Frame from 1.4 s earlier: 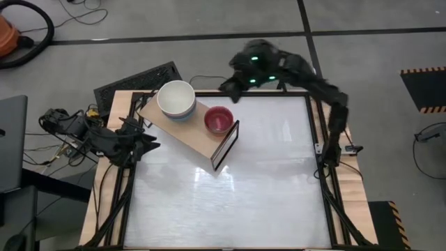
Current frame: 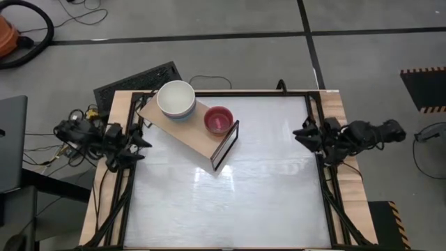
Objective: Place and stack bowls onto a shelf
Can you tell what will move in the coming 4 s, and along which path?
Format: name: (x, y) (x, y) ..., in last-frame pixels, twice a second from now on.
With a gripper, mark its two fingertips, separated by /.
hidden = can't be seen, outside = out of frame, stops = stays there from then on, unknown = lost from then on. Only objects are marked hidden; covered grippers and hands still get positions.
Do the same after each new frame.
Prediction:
robot's left gripper: (152, 146)/(146, 156) (163, 154)/(158, 165) (173, 160)/(170, 170) (173, 157)/(171, 166) stops
robot's right gripper: (295, 138)/(293, 133) (289, 149)/(287, 144) (285, 153)/(284, 147) (281, 157)/(280, 151) (278, 161)/(277, 155) stops

